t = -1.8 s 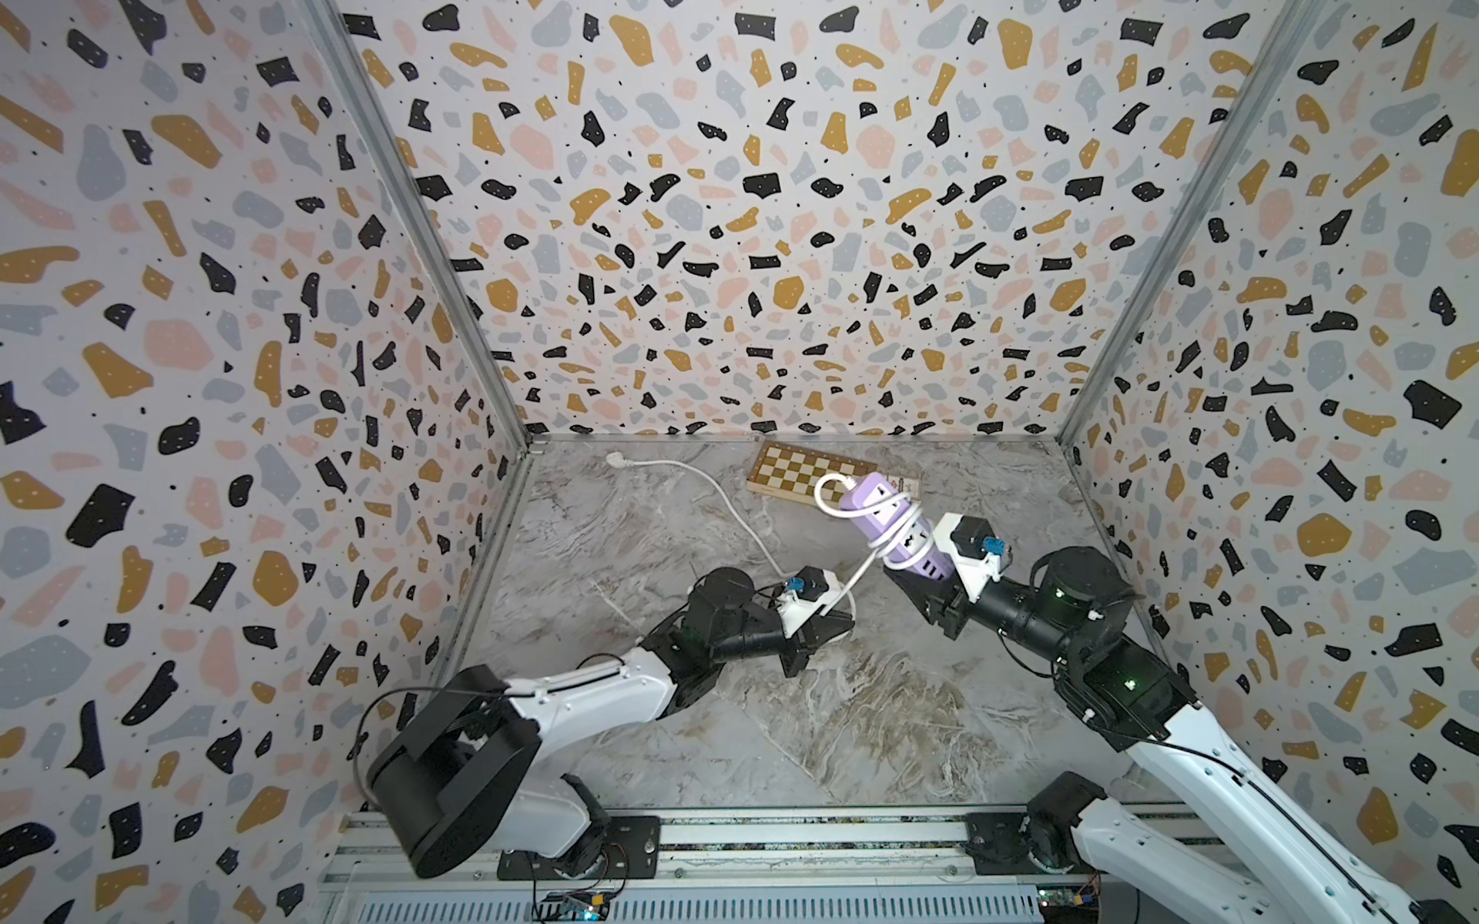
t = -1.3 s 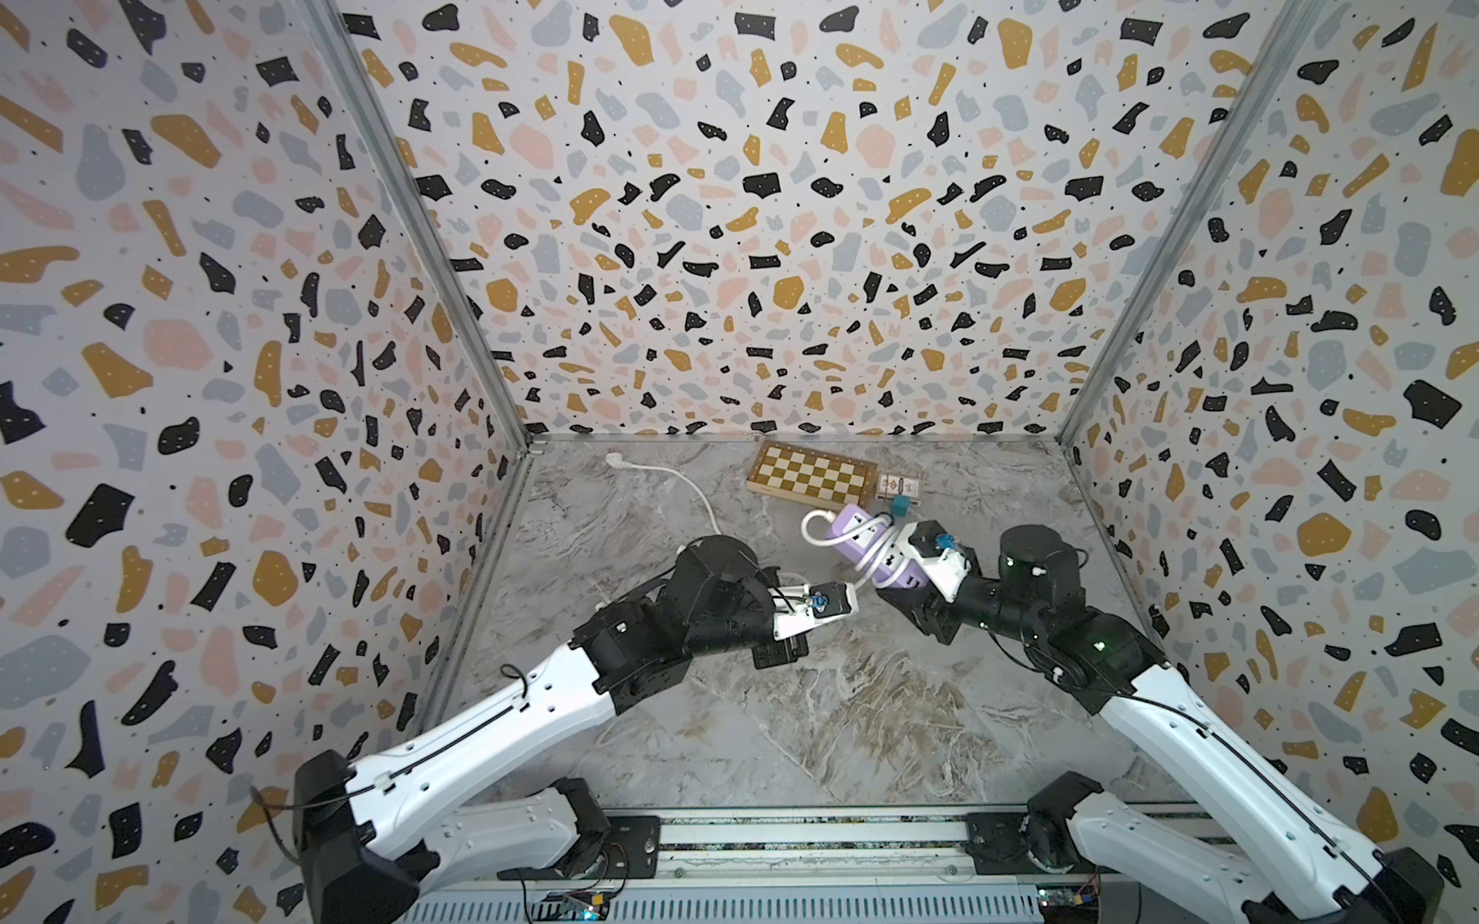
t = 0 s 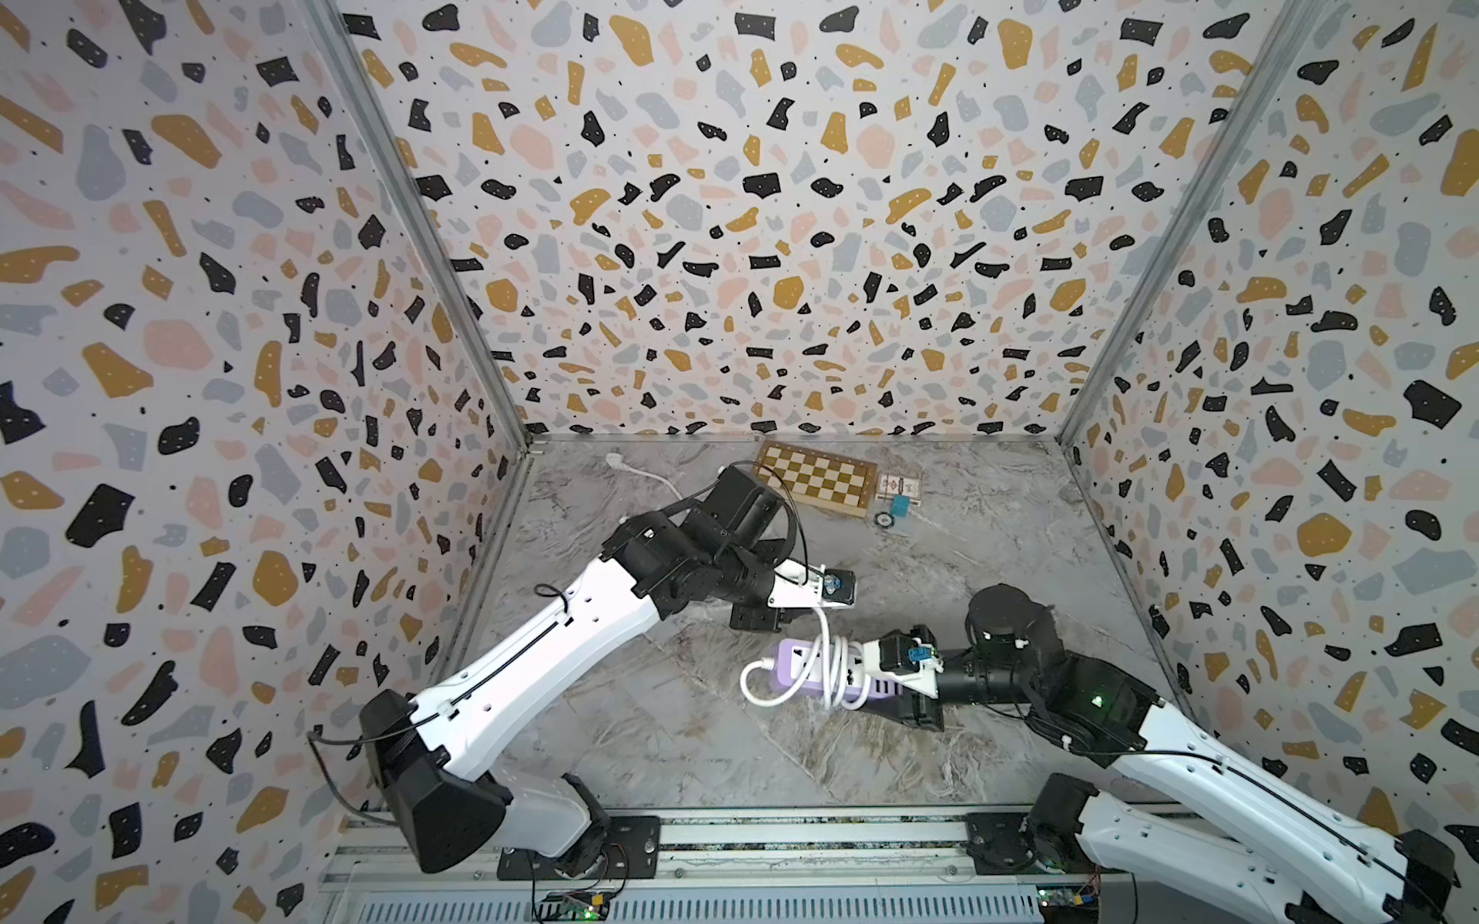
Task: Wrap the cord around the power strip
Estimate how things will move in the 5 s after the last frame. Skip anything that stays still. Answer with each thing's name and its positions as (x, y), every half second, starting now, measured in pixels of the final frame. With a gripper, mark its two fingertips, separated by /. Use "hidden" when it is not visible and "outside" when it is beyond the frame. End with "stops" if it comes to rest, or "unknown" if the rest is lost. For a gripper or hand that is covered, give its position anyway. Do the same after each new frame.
purple power strip: (837, 672) (843, 674) (857, 647) (881, 594) (902, 547) (882, 577) (861, 608) (854, 630) (860, 642) (867, 651) (870, 608)
white power cord: (783, 626) (790, 632) (802, 614) (826, 577) (847, 544) (835, 569) (822, 594) (820, 612) (830, 623) (839, 631) (846, 600)
robot's left gripper: (810, 594)/(808, 611) (819, 604)/(821, 631) (817, 602)/(822, 625) (815, 614)/(817, 620) (825, 625)/(825, 629) (843, 630)/(844, 636) (827, 607)/(826, 614) (805, 579)/(804, 585) (823, 587)/(820, 610) (825, 588)/(826, 612) (827, 605)/(831, 623)
robot's right gripper: (845, 705)/(844, 663) (846, 709)/(844, 665) (855, 685)/(856, 640) (861, 643)/(872, 604) (893, 582)/(915, 562) (909, 572)/(933, 552) (881, 616)/(900, 591) (841, 694)/(845, 658) (846, 714)/(847, 671) (857, 681)/(862, 636) (864, 640)/(876, 600)

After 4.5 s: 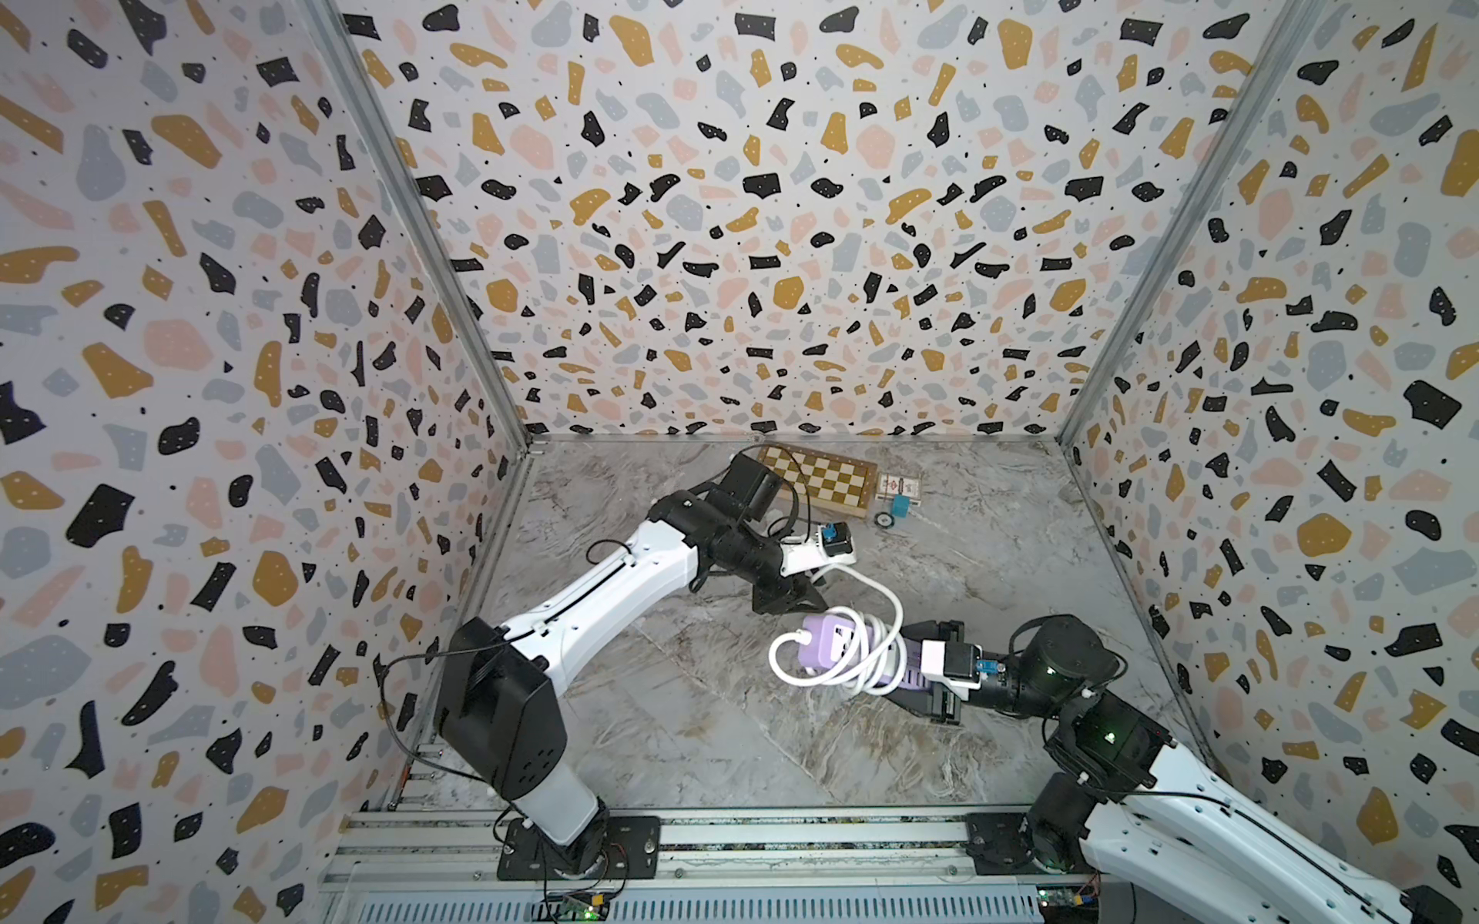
purple power strip: (867, 654) (870, 611) (868, 593) (865, 588) (884, 563) (939, 515) (912, 538) (855, 619) (830, 649) (842, 651) (849, 623)
white power cord: (839, 633) (845, 602) (845, 589) (842, 586) (857, 562) (899, 524) (881, 551) (835, 607) (812, 636) (817, 641) (823, 618)
robot's left gripper: (824, 587)/(825, 611) (826, 606)/(830, 623) (841, 578)/(851, 607) (860, 592)/(869, 619) (823, 563)/(824, 565) (793, 585)/(795, 587) (833, 607)/(833, 610) (847, 558)/(847, 560) (834, 558)/(834, 561) (836, 591)/(839, 614) (839, 595)/(847, 618)
robot's right gripper: (857, 682)/(862, 637) (864, 642)/(876, 602) (854, 631)/(865, 592) (853, 628)/(863, 589) (870, 601)/(886, 567) (936, 548)/(962, 532) (906, 576)/(930, 557) (856, 644)/(873, 615) (838, 684)/(847, 646) (846, 698)/(850, 658) (853, 654)/(856, 615)

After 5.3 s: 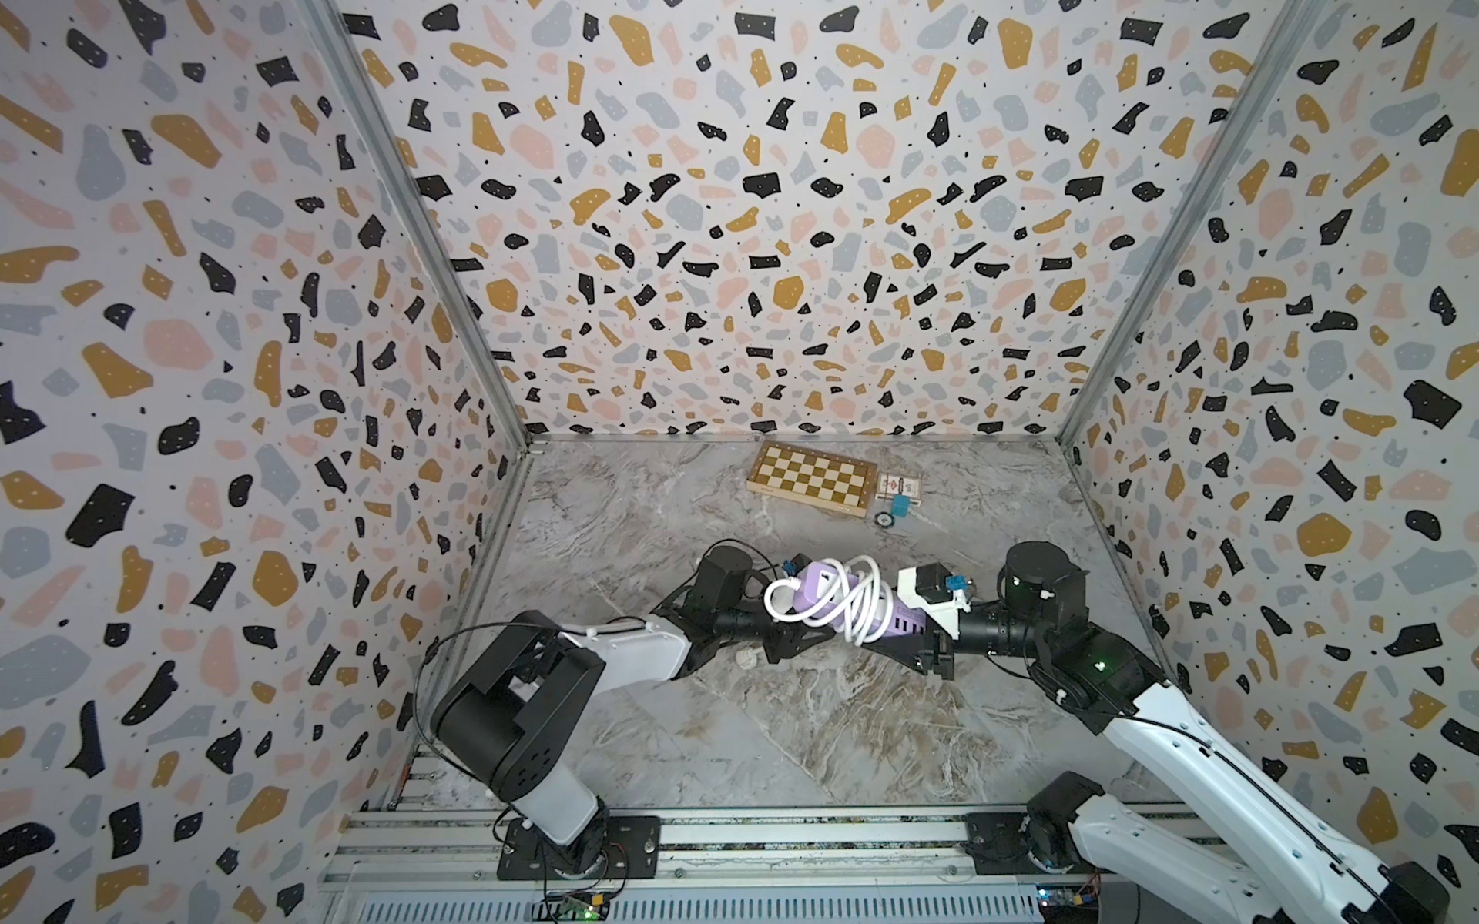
purple power strip: (860, 603) (860, 593) (870, 587) (883, 566) (894, 556) (847, 607) (843, 638) (839, 670) (838, 684) (836, 643) (830, 608)
white power cord: (834, 601) (836, 593) (842, 587) (862, 567) (880, 559) (839, 604) (829, 635) (820, 666) (814, 679) (811, 639) (805, 605)
robot's left gripper: (826, 618)/(834, 636) (817, 626)/(830, 654) (821, 629)/(828, 645) (827, 653)/(828, 655) (826, 628)/(827, 631) (824, 602)/(823, 605) (812, 622)/(811, 625) (816, 606)/(815, 629) (795, 608)/(800, 642) (763, 586)/(791, 626) (795, 587)/(823, 639)
robot's right gripper: (861, 640)/(865, 603) (860, 631)/(865, 595) (865, 625)/(872, 589) (879, 596)/(893, 565) (904, 586)/(922, 564) (847, 658)/(858, 627) (838, 706)/(843, 667) (839, 741)/(837, 699) (847, 722)/(846, 682) (841, 681)/(838, 643) (834, 650)/(830, 619)

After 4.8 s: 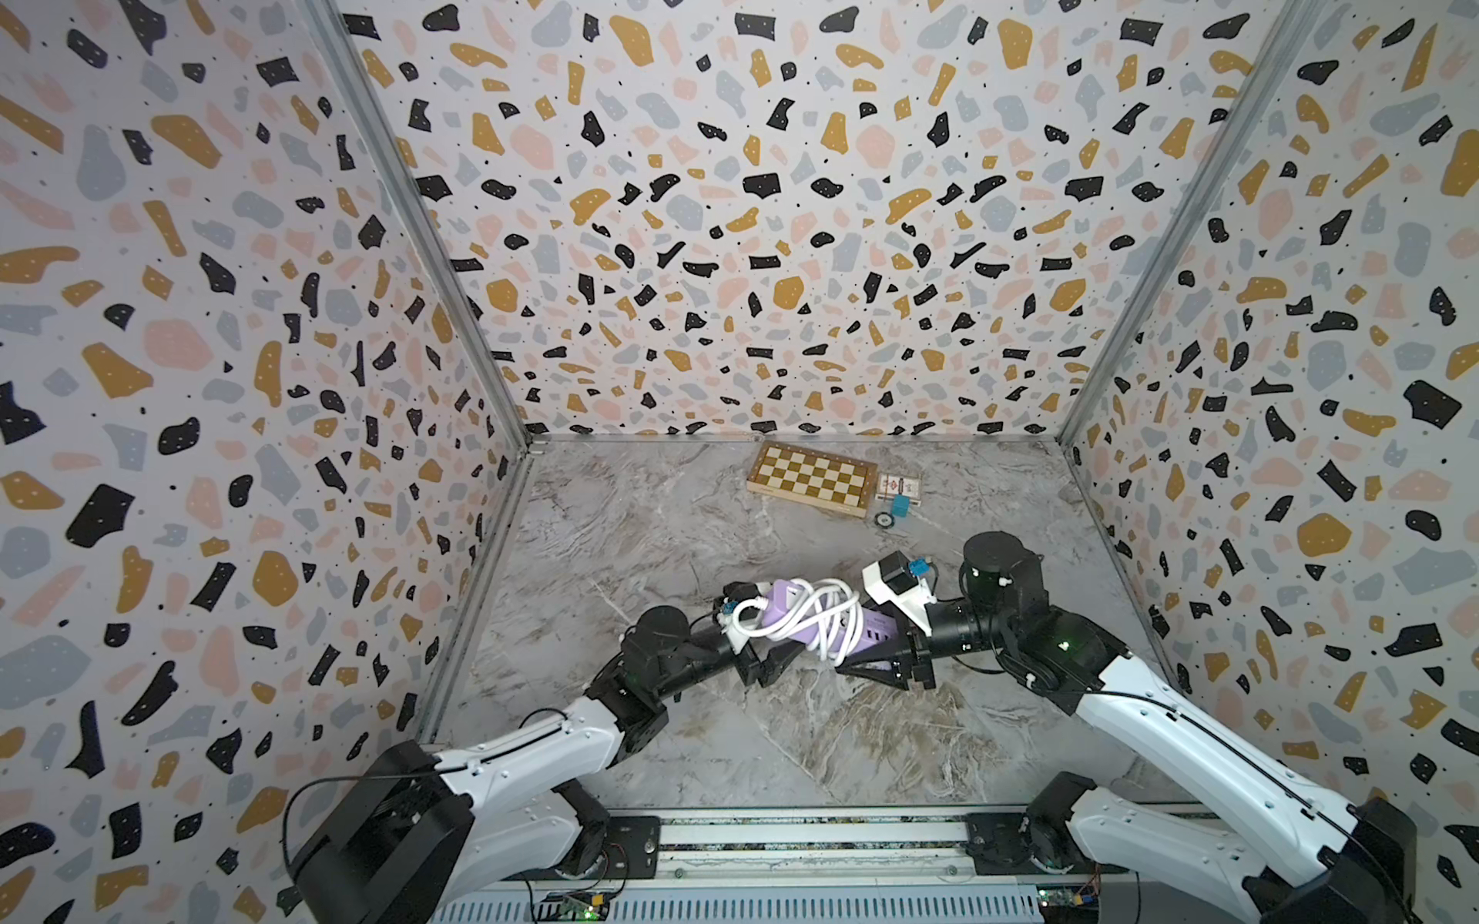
purple power strip: (830, 617) (830, 598) (834, 593) (839, 587) (844, 564) (848, 532) (855, 512) (860, 505) (860, 515) (840, 581) (827, 625)
white power cord: (806, 614) (804, 594) (809, 585) (814, 576) (821, 549) (828, 513) (836, 492) (841, 485) (843, 497) (828, 571) (821, 615)
robot's left gripper: (783, 589)/(811, 636) (811, 582)/(840, 634) (796, 577)/(836, 624) (782, 567)/(826, 614) (802, 548)/(846, 596) (812, 520)/(860, 568) (839, 493)/(883, 533) (848, 480)/(881, 506) (770, 520)/(816, 558) (714, 546)/(761, 571) (724, 602)/(772, 605)
robot's right gripper: (836, 664)/(833, 631) (832, 645)/(829, 617) (835, 628)/(834, 602) (840, 629)/(838, 603) (841, 609)/(840, 587) (843, 572)/(843, 553) (844, 551)/(846, 534) (846, 538)/(848, 521) (857, 549)/(860, 529) (837, 643)/(848, 621) (824, 663)/(841, 638)

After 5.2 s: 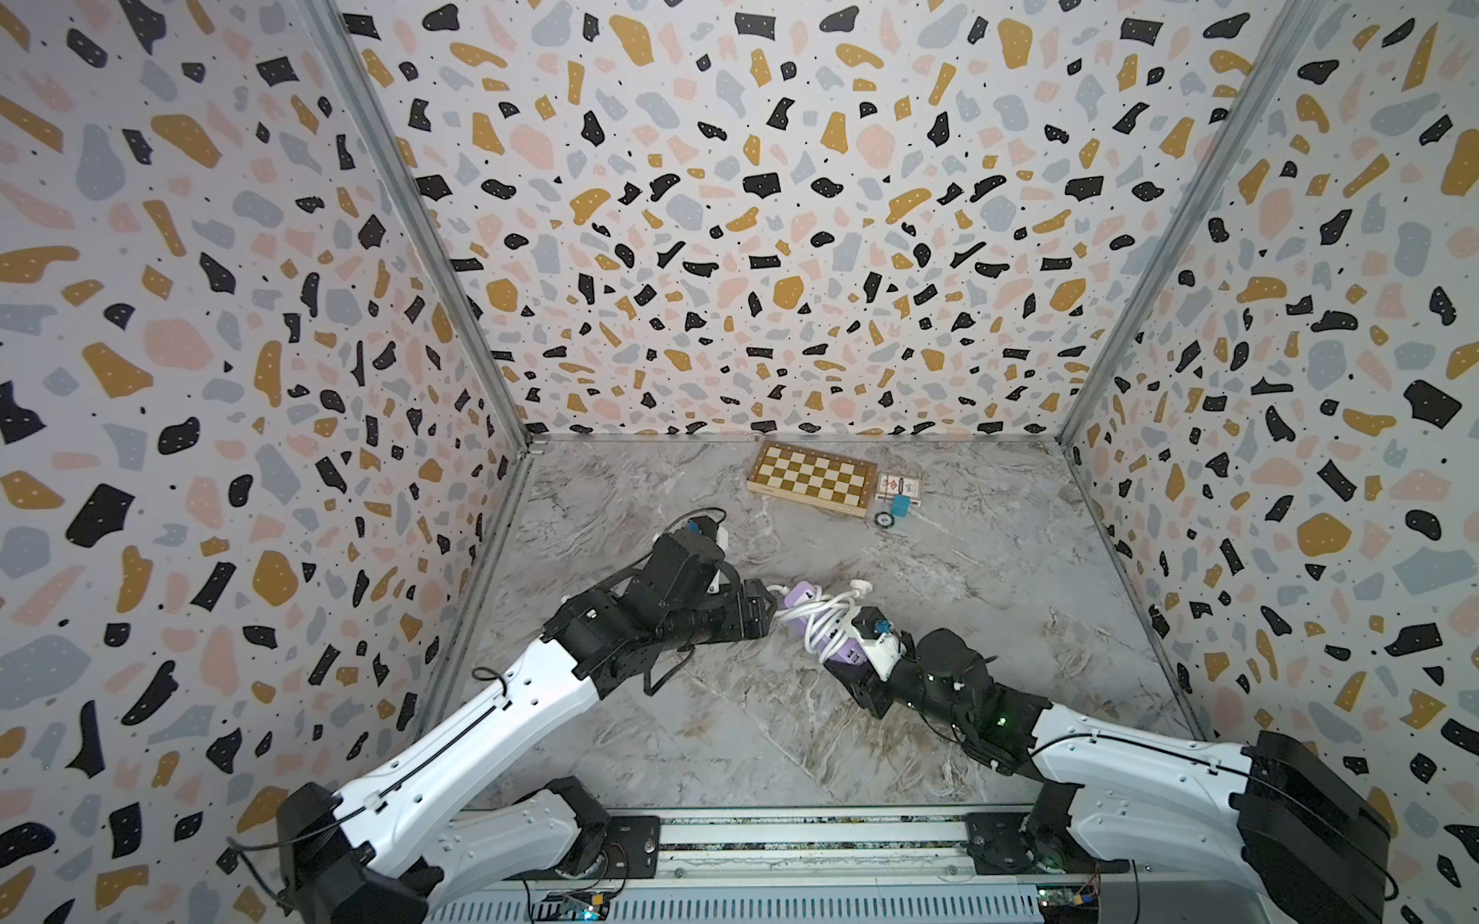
purple power strip: (827, 626) (823, 624) (813, 626) (806, 621) (806, 616) (806, 616) (802, 630) (778, 659) (776, 663) (803, 645) (806, 643)
white power cord: (823, 614) (820, 612) (811, 614) (804, 610) (804, 605) (806, 604) (802, 614) (780, 638) (779, 642) (800, 624) (801, 624)
robot's left gripper: (723, 609)/(773, 603) (738, 617)/(799, 597) (736, 603)/(797, 575) (738, 608)/(797, 578) (761, 588)/(791, 567) (761, 584)/(790, 565) (762, 580)/(794, 566) (749, 602)/(782, 593) (754, 607)/(788, 601) (781, 586)/(811, 576) (778, 587)/(806, 574)
robot's right gripper: (826, 659)/(846, 635) (820, 650)/(842, 627) (808, 647)/(830, 623) (799, 639)/(822, 615) (793, 631)/(818, 609) (794, 628)/(819, 606) (803, 664)/(834, 620) (850, 645)/(873, 612) (818, 652)/(825, 635) (850, 603)/(855, 595) (839, 615)/(844, 609)

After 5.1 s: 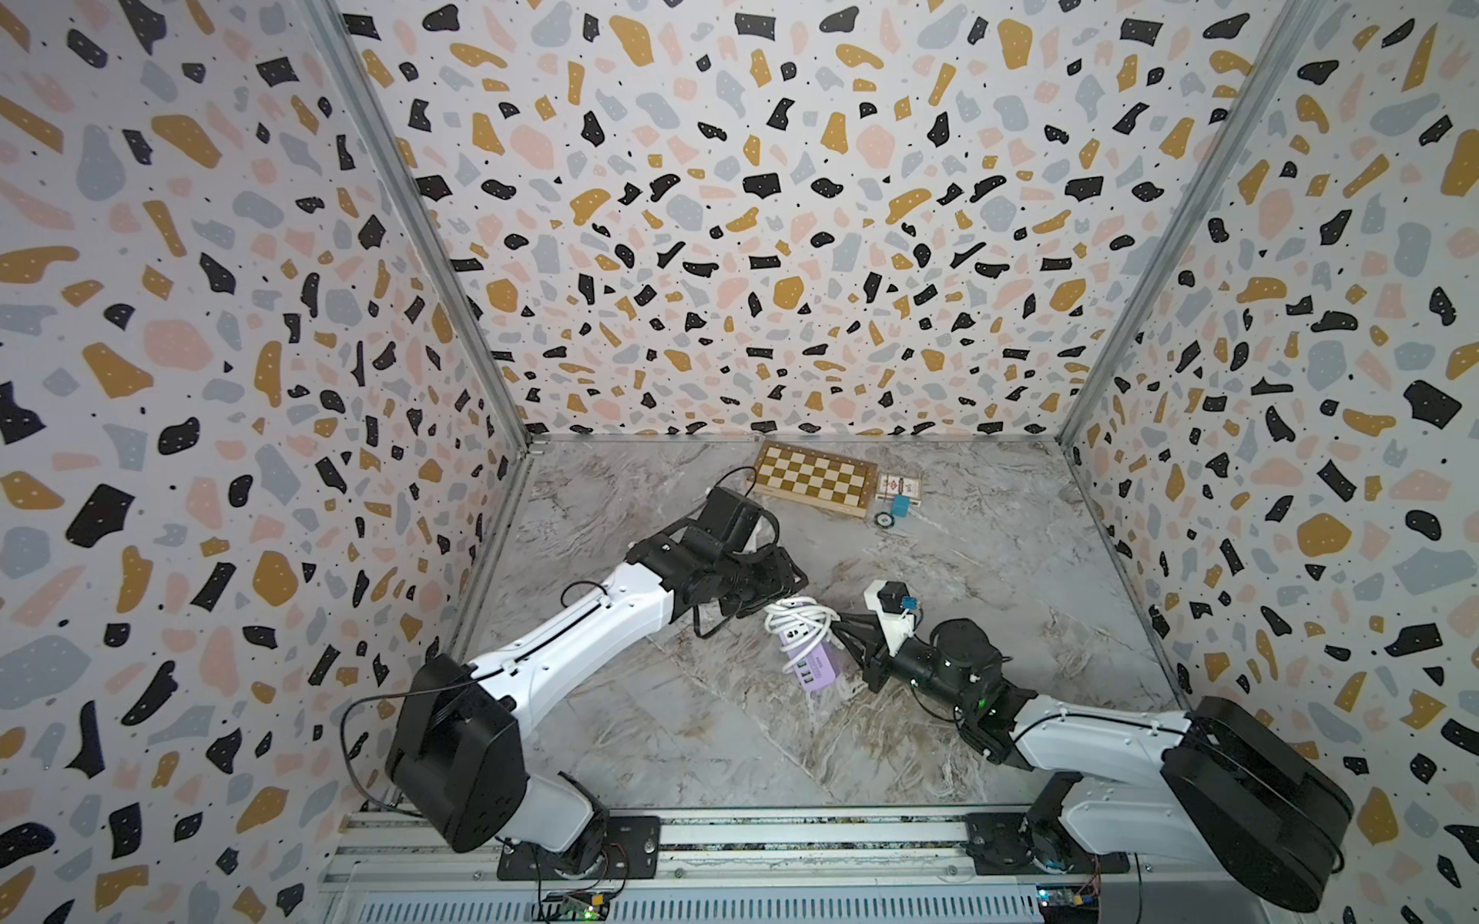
robot's right gripper: (833, 623)/(838, 618) (819, 653)/(825, 650) (810, 644)/(821, 641) (822, 651)/(844, 637) (810, 626)/(824, 613) (810, 617)/(810, 617) (812, 618)/(812, 617) (812, 613)/(812, 613) (820, 616)/(820, 616) (824, 620)/(824, 620) (828, 606)/(833, 605)

